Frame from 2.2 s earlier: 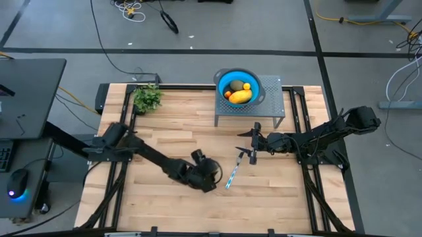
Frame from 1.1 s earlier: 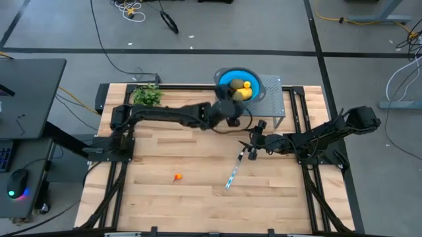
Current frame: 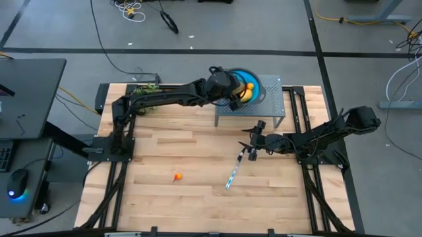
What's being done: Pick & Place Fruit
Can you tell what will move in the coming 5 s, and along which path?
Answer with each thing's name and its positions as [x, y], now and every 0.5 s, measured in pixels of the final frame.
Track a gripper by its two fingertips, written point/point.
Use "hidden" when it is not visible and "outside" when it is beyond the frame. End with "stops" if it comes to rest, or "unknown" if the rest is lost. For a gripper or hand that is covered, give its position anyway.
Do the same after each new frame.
brown kiwi: [238, 86] [229, 84] stops
robot's left gripper: [236, 79]/[243, 91] [235, 89]/[242, 103] [219, 121]/[224, 137] [195, 152]/[201, 167] [178, 161]/[187, 174] [179, 162]/[189, 173] [175, 164]/[184, 176] [181, 168]/[187, 177] [174, 165]/[182, 173] [175, 172]/[182, 181] [174, 173]/[182, 181]

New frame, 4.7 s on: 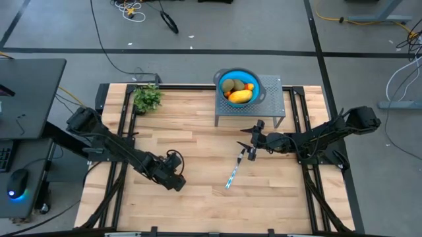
small orange fruit with stem: hidden hidden [178, 175] [180, 171] hidden [225, 88] [229, 84] [235, 79] [234, 83] [232, 93] [230, 94]
robot's left gripper: [176, 171]/[184, 179] [174, 172]/[182, 181] [174, 172]/[179, 177] [175, 169]/[179, 173] [199, 145]/[202, 149] [218, 98]/[221, 104] [232, 77]/[235, 82] [234, 76]/[238, 82] [234, 79]/[237, 84] [231, 77]/[237, 85] [217, 89]/[224, 99]

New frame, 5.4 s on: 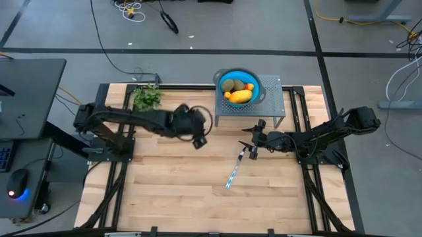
robot's left gripper: [199, 118]/[205, 128] [196, 136]/[204, 146] [184, 135]/[191, 143] [168, 145]/[175, 153] [156, 126]/[165, 130] [146, 120]/[155, 124] [142, 118]/[150, 122] [141, 115]/[149, 119] [138, 113]/[148, 118] [134, 113]/[147, 119] [134, 109]/[148, 113]

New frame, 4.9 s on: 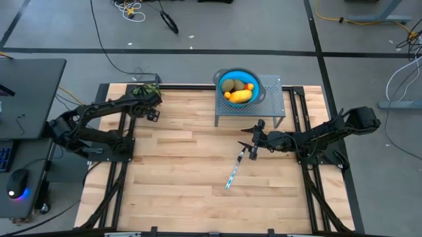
dark round fruit: hidden hidden hidden hidden hidden hidden hidden hidden hidden [181, 111] [195, 103]
robot's left gripper: [135, 109]/[148, 114] [134, 110]/[147, 115] [135, 107]/[148, 111] [134, 105]/[147, 109] [135, 107]/[148, 111] [135, 107]/[148, 111] [137, 108]/[147, 111] [143, 113]/[152, 116] [150, 120]/[159, 123] [172, 115]/[180, 120] [193, 89]/[200, 97]

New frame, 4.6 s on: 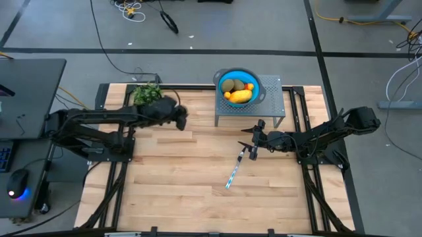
dark round fruit: [181, 111] [199, 100] [217, 90] [229, 93] [242, 97] [246, 97] stops
robot's left gripper: [180, 109]/[188, 115] [196, 90]/[203, 98] [217, 84]/[224, 93] [231, 74]/[238, 82] [230, 76]/[239, 85] [229, 75]/[238, 86] [223, 110]/[230, 122] [210, 128]/[218, 141] [202, 126]/[208, 138] [209, 129]/[211, 143] [208, 136]/[210, 149]
robot's right gripper: [238, 142]/[241, 131] [238, 142]/[241, 131] [238, 142]/[241, 131] [238, 142]/[241, 131] [238, 142]/[241, 131] [238, 142]/[241, 131] [238, 142]/[241, 131] [238, 142]/[241, 131] [236, 141]/[239, 130] [230, 151]/[231, 139] [231, 170]/[233, 158]

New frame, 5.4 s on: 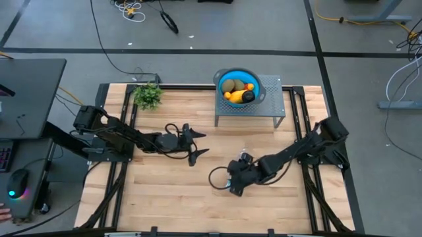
robot's right gripper: [228, 180]/[232, 169] [230, 174]/[235, 164] [225, 133]/[233, 124] [226, 119]/[226, 118] [227, 115]/[227, 115] [225, 118]/[225, 118] [222, 129]/[222, 129] [224, 172]/[224, 172] [227, 176]/[227, 176] [226, 179]/[226, 178] [230, 180]/[230, 180]

